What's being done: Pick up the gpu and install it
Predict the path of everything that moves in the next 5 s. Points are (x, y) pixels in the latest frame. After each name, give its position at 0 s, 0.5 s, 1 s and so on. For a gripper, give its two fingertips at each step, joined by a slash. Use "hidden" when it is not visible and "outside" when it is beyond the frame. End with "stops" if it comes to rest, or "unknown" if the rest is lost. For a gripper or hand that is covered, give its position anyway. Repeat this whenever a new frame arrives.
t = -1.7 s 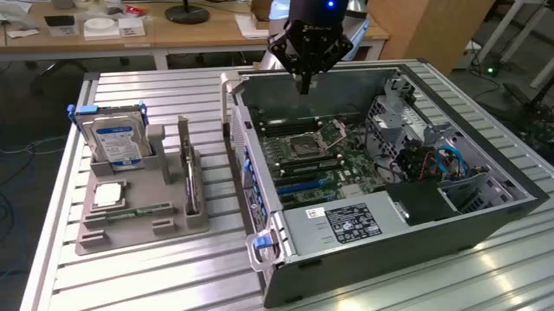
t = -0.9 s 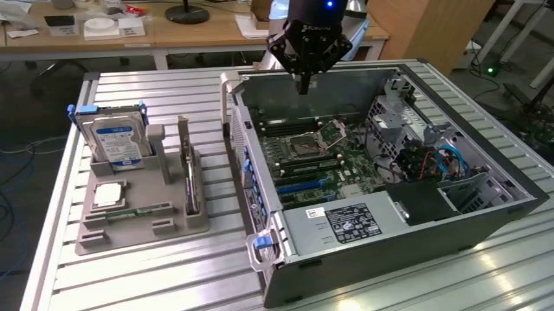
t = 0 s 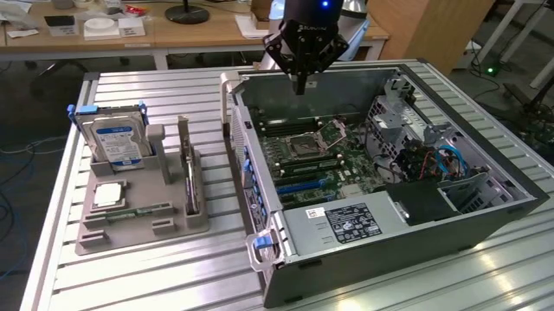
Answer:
gripper: (297, 93)/(297, 93) (294, 93)/(294, 93) (290, 93)/(290, 93) (287, 94)/(286, 94) (284, 94)/(283, 94) (281, 94)/(280, 94) (278, 94)/(277, 95) (275, 95)/(274, 95) (272, 95)/(271, 95) (268, 95)/(268, 95) (265, 96)/(264, 96)

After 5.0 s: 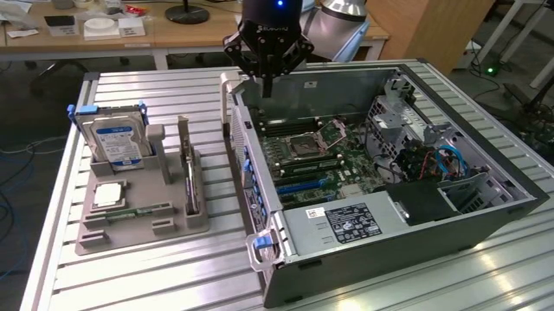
gripper: (265, 96)/(264, 96) (262, 96)/(261, 96) (258, 96)/(258, 96) (255, 97)/(255, 97) (252, 97)/(252, 97) (249, 97)/(249, 97) (246, 98)/(245, 98) (242, 98)/(242, 98) (239, 99)/(238, 99) (235, 99)/(235, 99) (231, 99)/(231, 99)

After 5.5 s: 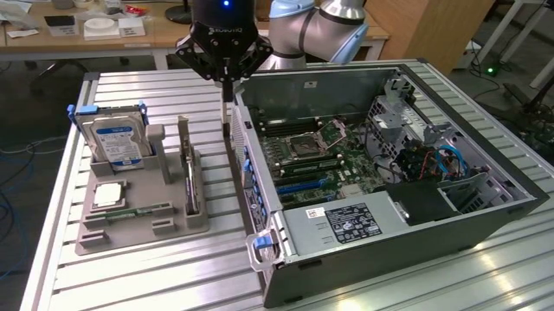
gripper: (227, 100)/(227, 100) (223, 100)/(222, 100) (218, 101)/(218, 101) (214, 101)/(214, 101) (210, 102)/(210, 102) (205, 102)/(205, 102) (200, 103)/(200, 103) (196, 103)/(196, 103) (192, 104)/(191, 104) (187, 104)/(187, 104) (182, 105)/(182, 105)

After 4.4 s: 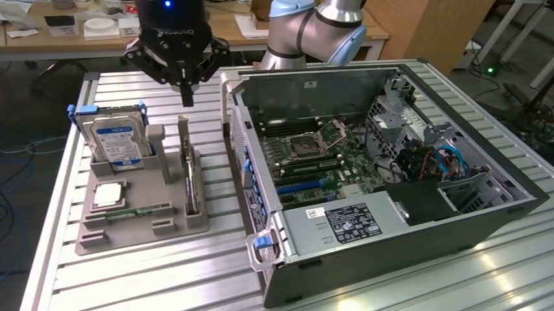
gripper: (188, 104)/(188, 104) (183, 105)/(183, 105) (178, 105)/(178, 105) (173, 106)/(172, 106) (168, 107)/(167, 107) (167, 107)/(167, 107) (167, 107)/(167, 107) (167, 107)/(167, 107) (173, 107)/(161, 107) (180, 106)/(153, 107) (185, 104)/(148, 106)

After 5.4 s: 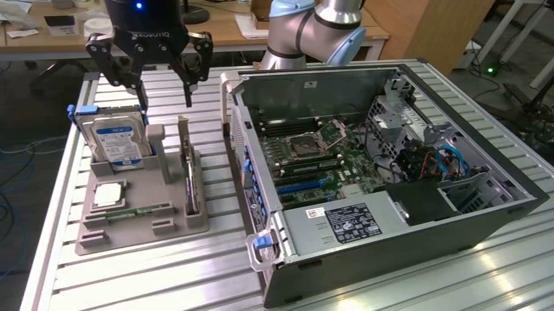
gripper: (187, 105)/(147, 107) (188, 106)/(149, 109) (188, 109)/(149, 112) (189, 112)/(150, 115) (189, 114)/(151, 117) (190, 117)/(152, 120) (190, 118)/(152, 122) (190, 119)/(152, 123) (190, 122)/(153, 125) stops

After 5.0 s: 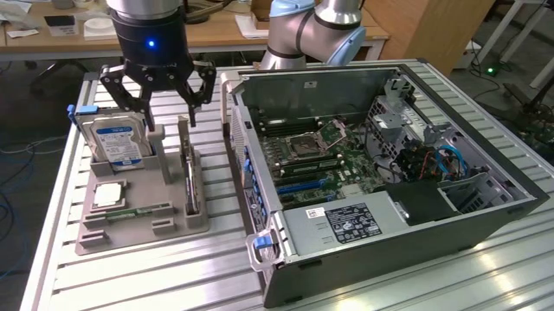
gripper: (191, 125)/(154, 129) (191, 127)/(154, 130) (192, 128)/(155, 132) (192, 131)/(156, 134) (192, 133)/(156, 137) (192, 135)/(157, 139) (193, 137)/(157, 141) (193, 139)/(158, 143) (195, 141)/(160, 145) (195, 143)/(161, 147) (196, 145)/(161, 150)

